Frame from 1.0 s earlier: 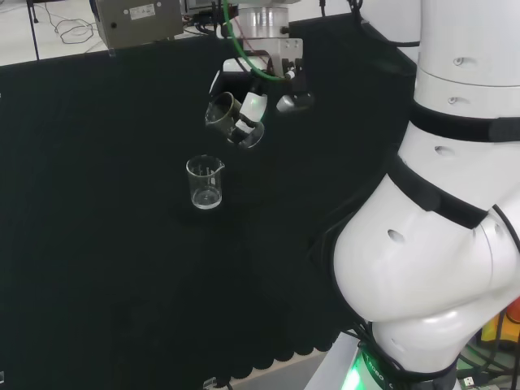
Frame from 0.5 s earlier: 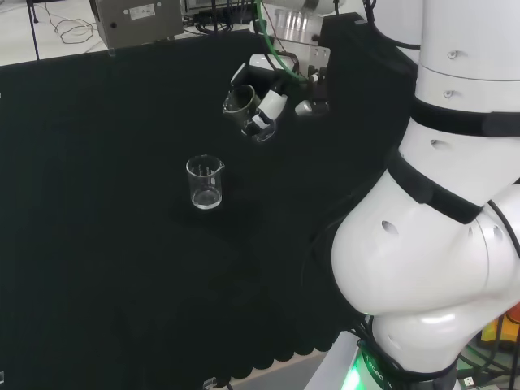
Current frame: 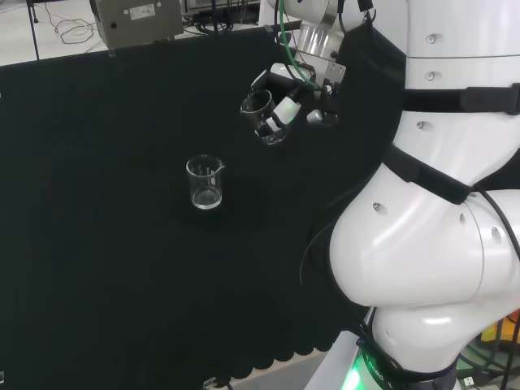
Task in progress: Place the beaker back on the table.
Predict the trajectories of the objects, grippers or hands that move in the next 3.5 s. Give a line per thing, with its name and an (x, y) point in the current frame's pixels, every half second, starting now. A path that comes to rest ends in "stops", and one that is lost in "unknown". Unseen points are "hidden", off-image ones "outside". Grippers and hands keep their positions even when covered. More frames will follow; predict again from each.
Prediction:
clear glass beaker: (264, 117) (260, 125) (256, 133) (252, 141) (255, 144) (257, 145) (255, 147) (252, 141)
robot's hand: (251, 118) (246, 129) (242, 137) (240, 141) (243, 144) (243, 144) (242, 147) (241, 142)

